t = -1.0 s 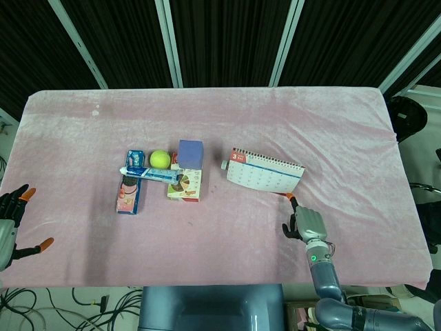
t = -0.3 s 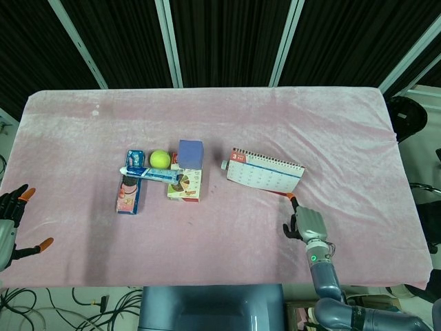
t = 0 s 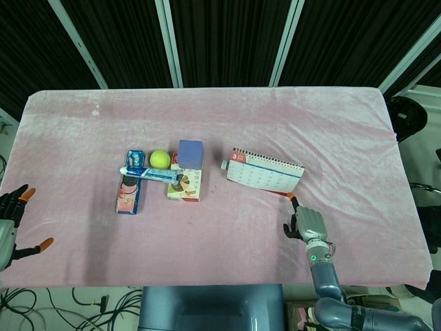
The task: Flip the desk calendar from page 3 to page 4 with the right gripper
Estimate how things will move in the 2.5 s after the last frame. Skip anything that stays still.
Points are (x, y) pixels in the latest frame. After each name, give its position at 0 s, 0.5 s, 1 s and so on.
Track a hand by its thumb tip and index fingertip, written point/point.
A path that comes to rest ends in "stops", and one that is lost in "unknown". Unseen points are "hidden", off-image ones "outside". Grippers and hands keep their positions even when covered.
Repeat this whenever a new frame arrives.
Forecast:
spiral-bound desk calendar: (265, 172) (264, 172) (263, 171) (268, 155) (264, 163) (263, 165)
right robot hand: (285, 225)/(288, 194) (283, 220)/(283, 192) (271, 208)/(267, 190) (274, 192)/(273, 155) (282, 187)/(283, 142) (286, 186)/(287, 140)

